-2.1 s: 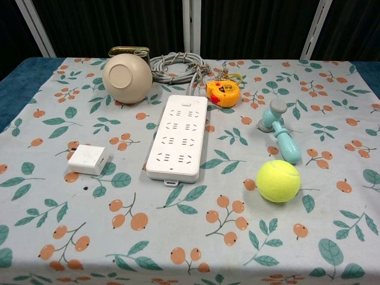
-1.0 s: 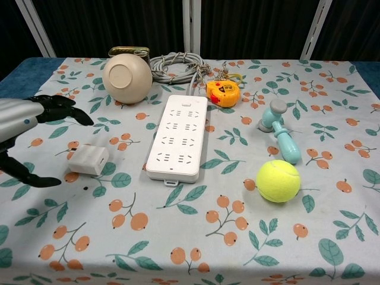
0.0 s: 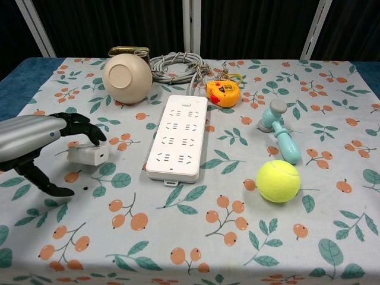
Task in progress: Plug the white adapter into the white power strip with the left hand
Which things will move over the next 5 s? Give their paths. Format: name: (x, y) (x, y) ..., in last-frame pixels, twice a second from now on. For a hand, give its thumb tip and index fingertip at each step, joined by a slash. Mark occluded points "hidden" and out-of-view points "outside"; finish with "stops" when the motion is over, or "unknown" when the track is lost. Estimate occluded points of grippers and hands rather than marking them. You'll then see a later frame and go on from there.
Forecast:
white power adapter: (88, 155) (85, 152) (85, 152) (85, 152) (86, 151) (92, 141) (109, 122) (125, 130) (132, 135) stops
five-fingered robot hand: (73, 194)/(98, 144) (74, 186)/(94, 141) (83, 169)/(96, 137) (84, 169)/(95, 143) (95, 163)/(100, 144) (104, 145)/(107, 135) (117, 119)/(119, 111) (121, 128)/(121, 117) (118, 131)/(119, 115) (119, 137)/(123, 116) (123, 141)/(125, 121)

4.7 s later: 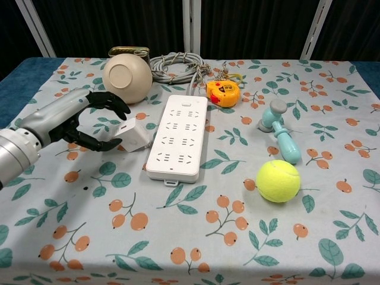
white power adapter: (132, 135) (132, 135) (132, 135) (135, 127) (153, 94) (169, 105) (167, 107) (166, 109) (165, 111) (168, 113) (168, 114)
five-fingered robot hand: (121, 141)/(125, 119) (124, 141)/(125, 122) (127, 140)/(125, 124) (131, 130)/(128, 114) (148, 98)/(143, 80) (165, 107)/(164, 90) (163, 110)/(164, 93) (162, 112)/(164, 95) (161, 114)/(164, 97) (164, 116)/(168, 99) (166, 119)/(169, 101)

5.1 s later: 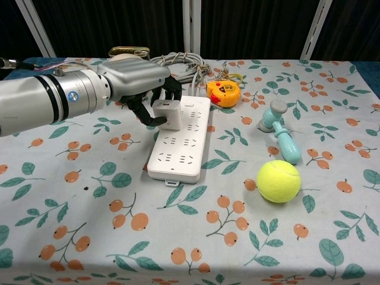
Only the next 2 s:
robot's left hand: (162, 115) (166, 117) (174, 117) (158, 83) outside

